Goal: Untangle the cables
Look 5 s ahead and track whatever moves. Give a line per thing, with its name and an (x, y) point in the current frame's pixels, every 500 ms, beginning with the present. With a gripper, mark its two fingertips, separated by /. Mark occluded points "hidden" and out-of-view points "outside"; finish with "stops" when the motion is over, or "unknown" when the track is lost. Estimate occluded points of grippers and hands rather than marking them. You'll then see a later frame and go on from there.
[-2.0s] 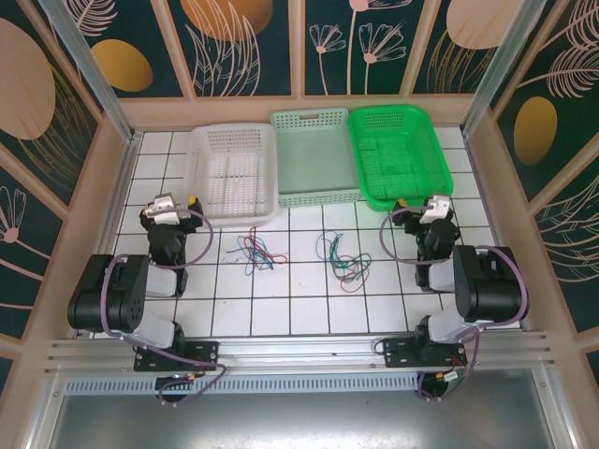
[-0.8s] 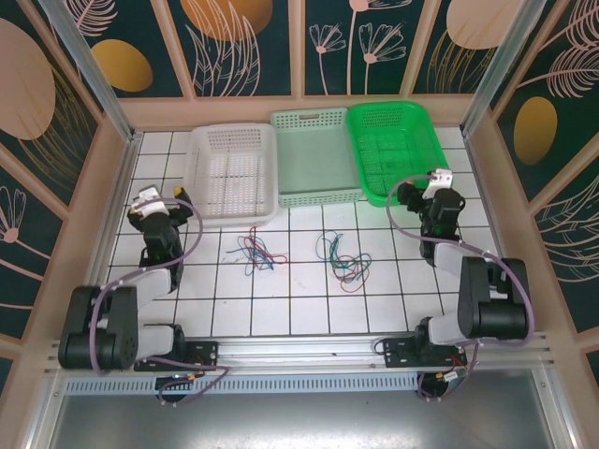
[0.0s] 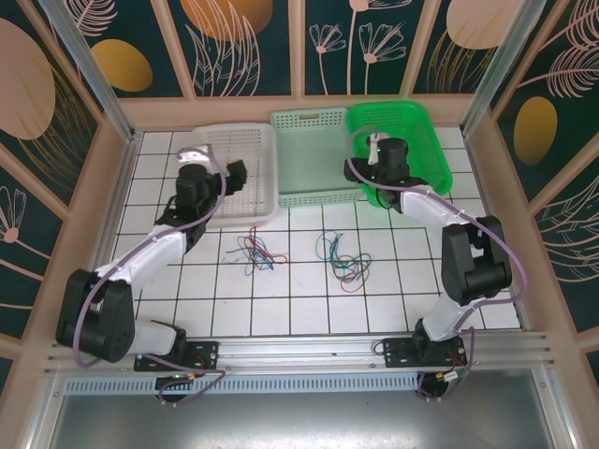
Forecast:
white plastic basket: (231, 174) (231, 174) (224, 173) (218, 171) (211, 170) stops
robot's left gripper: (207, 168)/(237, 162) (257, 169)/(283, 169) (257, 179)/(277, 179) (246, 178)/(266, 177) (235, 175)/(257, 173) (247, 175)/(276, 177) (292, 215)/(311, 222) (302, 233)/(318, 240) (311, 240)/(319, 242) (313, 220)/(319, 222) (310, 234)/(323, 239)
robot's right gripper: (350, 164)/(372, 163) (359, 164)/(380, 166) (365, 175)/(386, 178) (371, 179)/(394, 182) (358, 189)/(381, 190) (335, 230)/(350, 228) (349, 230)/(363, 230) (364, 218)/(378, 220) stops

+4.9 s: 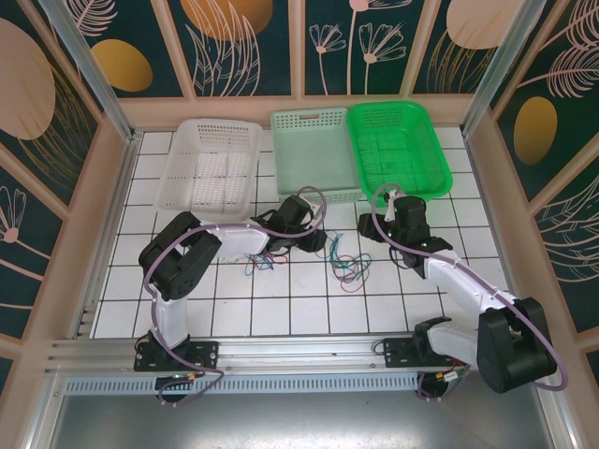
green cable: (345, 260) (345, 260) (330, 235) (324, 223) (325, 222) (335, 225) (350, 228) (357, 234) (359, 236) (356, 236) (351, 236)
blue cable: (337, 255) (337, 255) (326, 232) (321, 223) (321, 223) (324, 222) (330, 219) (329, 215) (329, 210) (330, 215) (330, 225)
red cable: (351, 274) (351, 274) (333, 246) (327, 235) (329, 236) (336, 239) (346, 244) (346, 251) (344, 255) stops
robot's left gripper: (309, 233)/(322, 238) (320, 236)/(320, 236) (314, 211)/(314, 211) (315, 200)/(315, 200) (317, 202)/(317, 202) (315, 195)/(315, 195) (301, 185)/(303, 186) (289, 179)/(291, 180) (295, 170)/(297, 171) (306, 148)/(309, 149) (326, 168)/(330, 171)
robot's right gripper: (363, 219)/(378, 221) (362, 218)/(379, 220) (355, 226)/(373, 228) (349, 239)/(368, 242) (338, 229)/(355, 233) (346, 228)/(346, 228) (373, 228)/(373, 228) (385, 240)/(385, 240) (385, 243)/(385, 244) (374, 239)/(393, 242) (354, 218)/(375, 215)

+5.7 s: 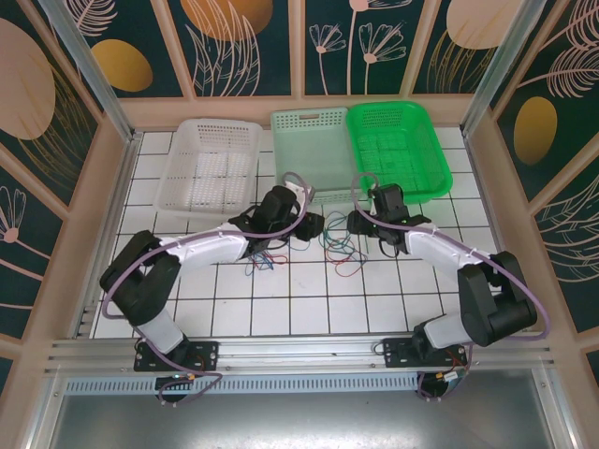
green cable: (344, 236) (344, 236) (343, 235) (345, 220) (345, 215) (345, 225) (344, 236) (344, 234) (344, 232) (343, 227) (342, 216)
blue cable: (330, 239) (331, 239) (331, 238) (330, 231) (330, 230) (332, 236) (333, 242) (338, 241) (342, 239) (340, 234) (330, 223)
red cable: (344, 259) (344, 259) (344, 258) (342, 253) (340, 252) (337, 259) (334, 266) (338, 264) (343, 262) (343, 254) (336, 238)
robot's left gripper: (314, 218)/(323, 221) (319, 233)/(327, 235) (327, 229)/(327, 229) (329, 215)/(329, 215) (331, 216)/(331, 216) (330, 225)/(330, 225) (332, 226)/(332, 226) (337, 226)/(338, 226) (322, 225)/(322, 225) (307, 222)/(308, 222) (316, 210)/(316, 210)
robot's right gripper: (353, 221)/(374, 222) (358, 221)/(378, 223) (355, 226)/(376, 229) (361, 236)/(382, 240) (369, 238)/(371, 238) (366, 233)/(384, 237) (355, 226)/(373, 229) (337, 227)/(352, 228) (366, 222)/(366, 222) (363, 227)/(367, 231) (366, 222)/(382, 228)

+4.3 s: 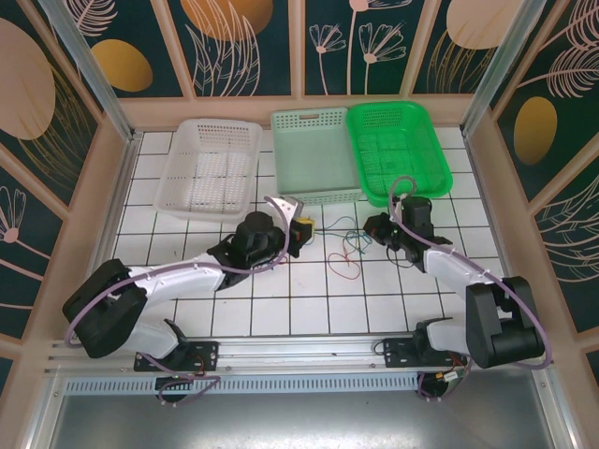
green cable: (343, 231) (342, 220) (344, 218) (345, 220) (344, 221) (342, 222) (341, 226) (335, 229) (327, 230) (330, 225) (333, 220)
blue cable: (344, 239) (334, 227) (332, 225) (332, 228) (332, 229) (332, 231) (329, 235) (322, 236) (314, 236) stops
red cable: (345, 261) (339, 244) (341, 243) (344, 247) (343, 248) (342, 248) (344, 254) (343, 258) (341, 257) (343, 256) (345, 254)
robot's left gripper: (312, 222)/(312, 222) (310, 211)/(310, 211) (323, 209)/(324, 210) (323, 216)/(323, 216) (329, 213)/(329, 213) (332, 213)/(332, 213) (332, 218)/(333, 219) (299, 206)/(299, 207) (297, 206)/(298, 207) (304, 199)/(305, 199) (313, 194)/(314, 194)
robot's right gripper: (366, 225)/(366, 225) (370, 220)/(384, 230) (350, 231)/(370, 231) (351, 234)/(370, 234) (350, 231)/(366, 231) (346, 228)/(362, 227) (355, 231)/(355, 231) (369, 242)/(369, 242) (357, 236)/(375, 238) (352, 236)/(371, 239) (344, 228)/(365, 236)

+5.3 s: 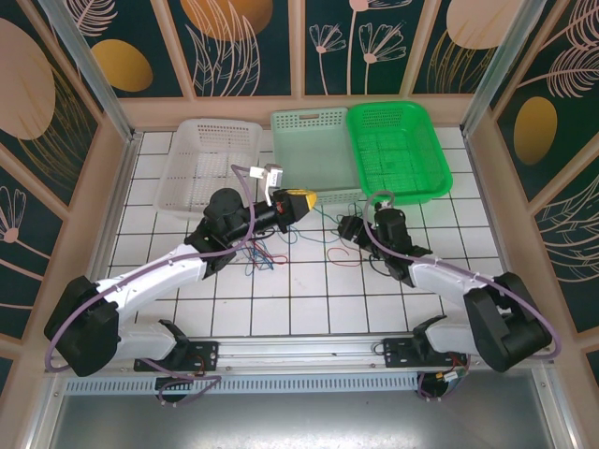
green cable: (335, 217) (340, 218) (334, 217) (327, 216) (330, 205) (328, 201) (329, 197) (331, 190) (334, 179) (338, 167) (335, 179)
blue cable: (318, 239) (332, 242) (333, 244) (329, 246) (319, 234) (314, 230) (314, 231) (315, 229) (316, 224) (316, 219) (314, 228)
red cable: (346, 254) (349, 257) (347, 262) (344, 268) (336, 254) (333, 250) (333, 250) (332, 245) (329, 234) (327, 223) (325, 234)
robot's left gripper: (315, 195)/(315, 195) (317, 193)/(317, 194) (297, 175)/(298, 175) (295, 173)/(295, 174) (302, 173)/(302, 173) (305, 176)/(305, 176) (306, 179)/(307, 179) (298, 173)/(309, 178) (256, 162)/(281, 175) (286, 185)/(310, 202) (312, 171)/(329, 187)
robot's right gripper: (343, 223)/(363, 232) (352, 229)/(357, 231) (356, 237)/(357, 237) (341, 244)/(362, 242) (331, 228)/(357, 218) (332, 215)/(359, 202) (326, 205)/(346, 194) (330, 195)/(331, 195) (341, 168)/(341, 168) (342, 160)/(343, 160) (341, 172)/(341, 172)

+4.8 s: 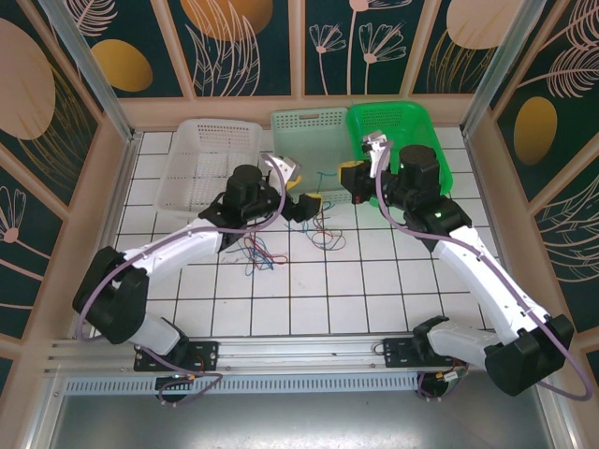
green cable: (334, 176) (335, 184) (335, 185) (334, 174) (333, 162) (331, 153) (327, 153) (323, 153) (322, 152) (326, 148) (320, 141)
blue cable: (314, 228) (314, 227) (314, 231) (313, 228) (312, 226) (312, 224) (314, 226) (316, 227) (317, 230) (317, 234) (317, 246)
red cable: (325, 234) (325, 235) (319, 241) (318, 239) (318, 236) (317, 234) (314, 234) (311, 235) (309, 238) (308, 246) (312, 257)
robot's left gripper: (301, 179)/(321, 196) (320, 173)/(333, 184) (333, 180)/(333, 180) (329, 173)/(329, 174) (329, 172)/(330, 172) (334, 181)/(334, 181) (337, 187)/(337, 187) (340, 191)/(340, 191) (343, 188)/(343, 188) (340, 186)/(340, 186) (307, 159)/(307, 159)
robot's right gripper: (339, 168)/(340, 168) (347, 171)/(347, 171) (350, 171)/(351, 171) (351, 182)/(370, 179) (350, 220)/(369, 213) (330, 228)/(350, 210) (325, 222)/(345, 202) (315, 221)/(332, 200) (306, 219)/(322, 198) (312, 211)/(313, 210) (317, 226)/(318, 224)

